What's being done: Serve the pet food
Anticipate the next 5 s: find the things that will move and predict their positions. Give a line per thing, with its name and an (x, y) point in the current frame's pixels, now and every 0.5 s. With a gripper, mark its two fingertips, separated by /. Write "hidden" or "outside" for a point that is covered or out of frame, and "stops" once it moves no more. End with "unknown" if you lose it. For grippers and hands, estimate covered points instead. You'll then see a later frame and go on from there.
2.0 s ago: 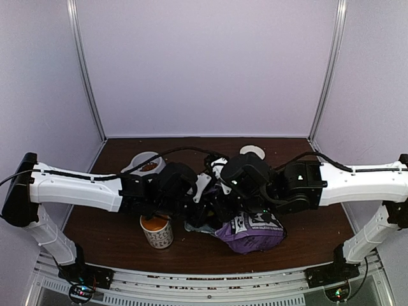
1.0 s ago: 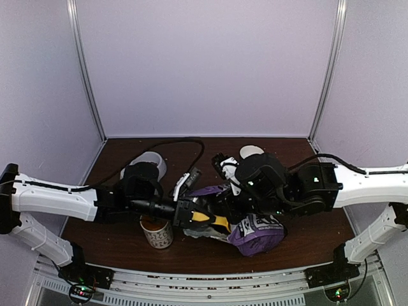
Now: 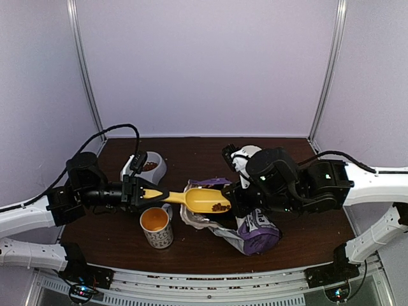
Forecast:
yellow scoop: (196, 200) (186, 195) (186, 196) (198, 209) (200, 186) (205, 157) (179, 141) (181, 181) (186, 215) (198, 217) (210, 219)
purple pet food bag: (233, 217) (233, 217) (232, 217) (225, 220) (235, 203) (257, 188) (240, 208) (237, 215) (235, 221) stops
robot's left gripper: (168, 195)/(168, 193) (156, 193)/(155, 190) (156, 187)/(157, 185) (181, 207)/(185, 209) (173, 187)/(177, 188) (179, 158)/(183, 158) (153, 143)/(155, 142) (145, 180)/(146, 182) (154, 212)/(154, 216) (171, 226)/(175, 231) (196, 215)/(201, 218)
robot's right gripper: (223, 192)/(223, 192) (224, 191)/(224, 191) (225, 191)/(225, 191) (204, 200)/(204, 200) (238, 163)/(238, 163) (263, 151)/(263, 151) (238, 172)/(238, 172) (212, 233)/(212, 233) (225, 218)/(225, 218) (221, 219)/(221, 219) (213, 220)/(213, 220)

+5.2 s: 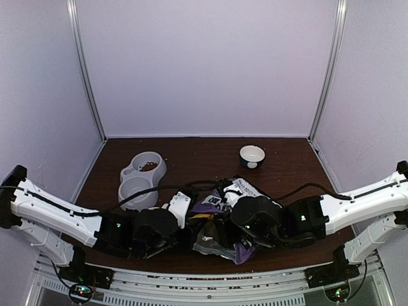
yellow scoop: (214, 219) hidden hidden hidden hidden hidden (241, 235) (232, 225) (219, 212) (213, 208) (208, 196)
purple pet food bag: (235, 221) (238, 221) (241, 221) (242, 221) (242, 220) (251, 223) (255, 225) (255, 224) (256, 221) (261, 219) (262, 217)
robot's left gripper: (199, 215)/(205, 218) (211, 215)/(217, 218) (218, 217)/(224, 220) (226, 218)/(231, 222) (223, 213)/(229, 217) (240, 222)/(244, 226) (233, 232)/(236, 236) (207, 215)/(209, 215) (195, 208)/(196, 206) (182, 203)/(182, 200) (177, 195)/(176, 191)
robot's right gripper: (215, 218)/(215, 218) (216, 218)/(216, 218) (220, 217)/(220, 217) (226, 218)/(226, 218) (222, 216)/(222, 216) (230, 216)/(230, 216) (229, 218)/(229, 218) (235, 211)/(235, 211) (242, 204)/(242, 204) (246, 201)/(246, 201) (249, 197)/(249, 197)

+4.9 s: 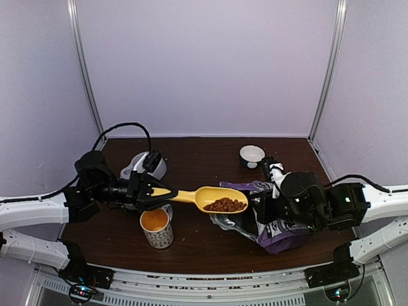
yellow scoop: (210, 199) (200, 175) (160, 158) (133, 172) (127, 182) (122, 186) (118, 186) (114, 184) (109, 178) (107, 171) (108, 172)
purple pet food bag: (262, 217) (262, 216) (261, 216) (261, 216) (261, 216) (261, 216) (261, 216) (262, 216) (267, 211) (278, 203) (283, 198)
robot's left gripper: (178, 196)/(177, 192) (167, 175)/(165, 171) (136, 166)/(134, 161) (115, 180)/(114, 175) (109, 189)/(108, 185) (105, 193)/(106, 189) (102, 191)/(104, 187) (97, 184)/(100, 181) (93, 177)/(97, 175) (92, 170)/(96, 169) (92, 170)/(96, 169)
robot's right gripper: (249, 198)/(249, 198) (250, 197)/(250, 197) (250, 197)/(250, 197) (250, 197)/(250, 197) (250, 197)/(250, 197) (250, 197)/(250, 197) (250, 197)/(250, 197) (251, 196)/(251, 196) (256, 193)/(256, 193) (282, 179)/(282, 179) (291, 185)/(301, 182)

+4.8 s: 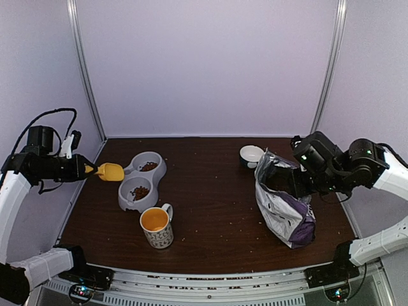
yellow scoop: (108, 171) (108, 173) (109, 173) (112, 172) (125, 183) (138, 194) (155, 192) (166, 202) (183, 206) hidden hidden
purple pet food bag: (285, 200) (278, 195) (254, 195) (219, 198) (213, 206) (208, 214) (210, 212) (215, 209) (223, 210) stops
robot's left gripper: (92, 170)/(96, 169) (92, 171)/(96, 170) (92, 172)/(96, 171) (94, 173)/(98, 173) (100, 179)/(103, 178) (112, 189)/(114, 190) (127, 187)/(129, 189) (141, 197)/(144, 201) (166, 207)/(172, 211) (194, 211)/(200, 215) (190, 208)/(196, 212)
robot's right gripper: (290, 181)/(298, 179) (292, 179)/(293, 179) (259, 150)/(259, 150) (219, 181)/(219, 181) (192, 233)/(192, 233) (198, 215)/(198, 215) (205, 206)/(205, 206) (209, 201)/(209, 201) (211, 201)/(211, 201) (209, 204)/(209, 204) (207, 206)/(207, 206)

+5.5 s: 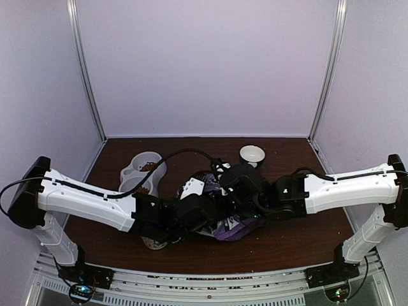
yellow scoop: hidden hidden hidden hidden hidden hidden (226, 212) (217, 205) (204, 189) (205, 179) (205, 170)
purple pet food bag: (225, 210) (231, 212) (237, 212) (246, 210) (255, 218) (252, 217) (248, 216) (246, 214) stops
robot's left gripper: (192, 201)/(199, 203) (207, 205)/(213, 209) (203, 197)/(209, 201) (220, 201)/(225, 205) (233, 212)/(237, 216) (234, 224)/(237, 228) (213, 208)/(215, 209) (190, 200)/(192, 198) (173, 187)/(173, 184) (173, 180)/(172, 176) (174, 172)/(172, 168)
robot's right gripper: (208, 201)/(208, 201) (215, 204)/(215, 204) (213, 203)/(213, 203) (223, 201)/(223, 201) (231, 206)/(231, 206) (234, 205)/(234, 205) (236, 199)/(236, 199) (239, 197)/(239, 197) (242, 193)/(242, 193) stops

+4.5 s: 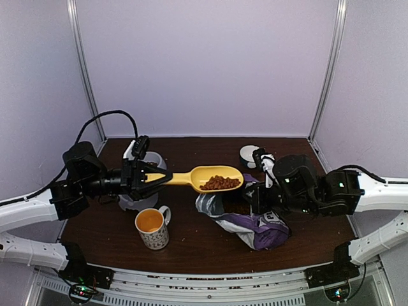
yellow scoop: (205, 178) (205, 169) (185, 154) (147, 147) (127, 160) (121, 175) (119, 186) (116, 189) (115, 184) (112, 181) (99, 183)
robot's left gripper: (172, 179)/(171, 175) (174, 172)/(172, 167) (153, 155)/(150, 150) (120, 157)/(118, 152) (108, 169)/(107, 164) (106, 187)/(106, 183) (103, 193)/(104, 189) (100, 190)/(103, 187) (99, 183)/(103, 181) (98, 180)/(102, 178) (81, 174)/(85, 172)

